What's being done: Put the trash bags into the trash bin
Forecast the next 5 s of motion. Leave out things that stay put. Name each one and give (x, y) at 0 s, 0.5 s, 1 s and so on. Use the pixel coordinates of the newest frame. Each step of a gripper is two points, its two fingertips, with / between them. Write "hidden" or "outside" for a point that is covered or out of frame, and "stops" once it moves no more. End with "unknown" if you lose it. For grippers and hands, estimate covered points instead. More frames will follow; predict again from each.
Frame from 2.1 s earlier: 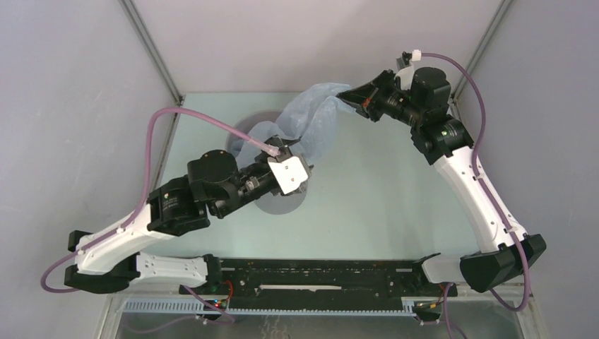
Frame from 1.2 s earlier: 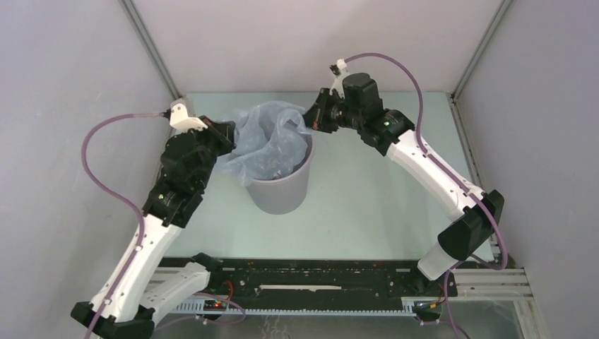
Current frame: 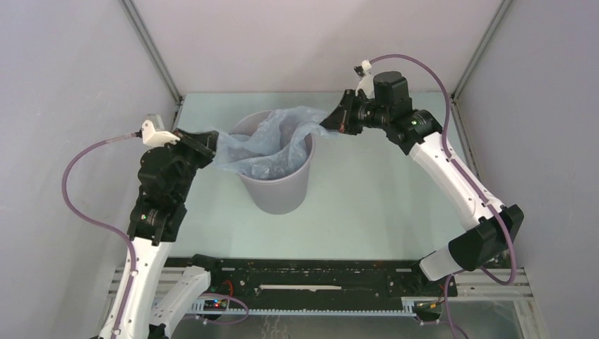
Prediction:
robot's left gripper: (215, 132)/(216, 132) (212, 139)/(219, 135) (213, 136)/(213, 136) (203, 117)/(203, 117) (207, 105)/(207, 105) (209, 112)/(209, 112) (209, 140)/(209, 140) (212, 158)/(212, 157) (185, 160)/(201, 139) (206, 168)/(211, 145) (221, 159)/(222, 154)
robot's right gripper: (321, 126)/(321, 126) (317, 121)/(328, 129) (313, 117)/(318, 121) (323, 111)/(323, 111) (325, 106)/(325, 106) (326, 110)/(326, 110) (327, 125)/(327, 125) (329, 137)/(333, 140) (333, 117)/(351, 132) (326, 109)/(338, 133) (316, 129)/(319, 134)

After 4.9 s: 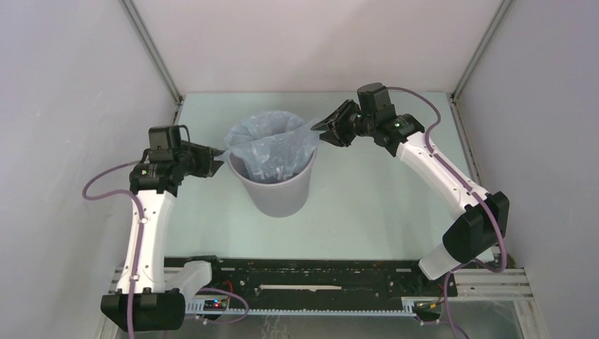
robot's left gripper: (222, 161)/(223, 153) (223, 164)/(223, 164) (231, 174)/(231, 174) (225, 183)/(226, 183) (225, 189)/(233, 181) stops
robot's right gripper: (315, 128)/(319, 136) (323, 139)/(323, 140) (321, 164)/(321, 164) (328, 175)/(331, 176) (330, 138)/(341, 160) (320, 142)/(336, 160) (326, 161)/(337, 174) (314, 143)/(331, 163) (311, 151)/(328, 168) (321, 162)/(330, 171) (321, 172)/(321, 172)

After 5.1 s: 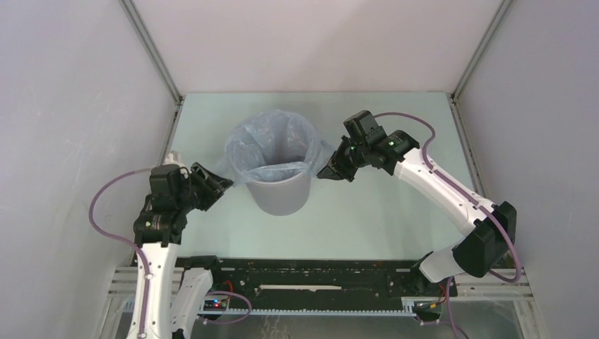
robot's left gripper: (223, 191)/(231, 182) (218, 193)/(229, 178) (226, 188)/(225, 170) (223, 178)/(223, 178) (213, 178)/(213, 178) (206, 184)/(206, 184) (217, 192)/(217, 192) (197, 190)/(212, 169) (210, 180)/(221, 158) (230, 177)/(230, 177) (232, 186)/(234, 183)
robot's right gripper: (319, 177)/(319, 177) (314, 170)/(314, 170) (316, 166)/(316, 166) (315, 167)/(315, 167) (324, 169)/(324, 169) (326, 173)/(326, 173) (323, 179)/(323, 179) (332, 155)/(344, 164) (328, 148)/(338, 160) (324, 159)/(324, 159) (318, 167)/(318, 167)

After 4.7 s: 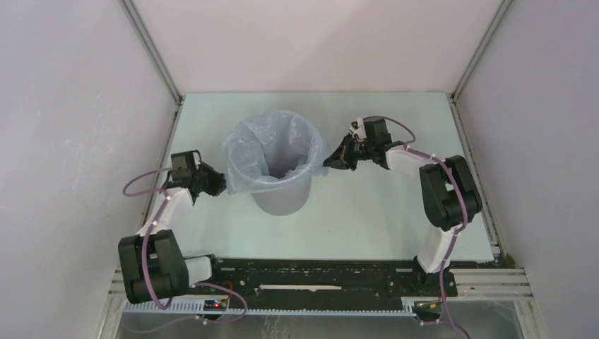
robot's left gripper: (233, 180)/(233, 180) (212, 187)/(220, 170) (221, 192)/(225, 172) (234, 191)/(235, 172) (236, 180)/(236, 180) (236, 186)/(236, 186) (241, 198)/(241, 198) (192, 172)/(203, 156) (267, 135)/(274, 134) (280, 162)/(285, 162) (280, 172)/(285, 172)

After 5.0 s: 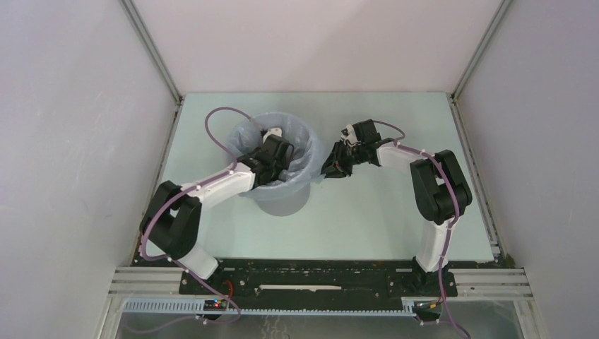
robot's left gripper: (280, 173)/(284, 172) (276, 173)/(286, 172) (276, 163)/(292, 162) (282, 168)/(297, 167) (282, 174)/(297, 173) (280, 174)/(297, 173) (276, 161)/(295, 160) (255, 132)/(279, 130) (190, 110)/(221, 102) (88, 97)/(112, 85) (76, 100)/(103, 88)
robot's right gripper: (317, 173)/(320, 176) (317, 172)/(323, 178) (322, 165)/(332, 174) (336, 160)/(349, 169) (345, 164)/(357, 173) (346, 163)/(359, 173) (346, 165)/(358, 174) (350, 163)/(363, 171) (368, 158)/(387, 161) (450, 135)/(479, 131) (456, 124)/(485, 123)

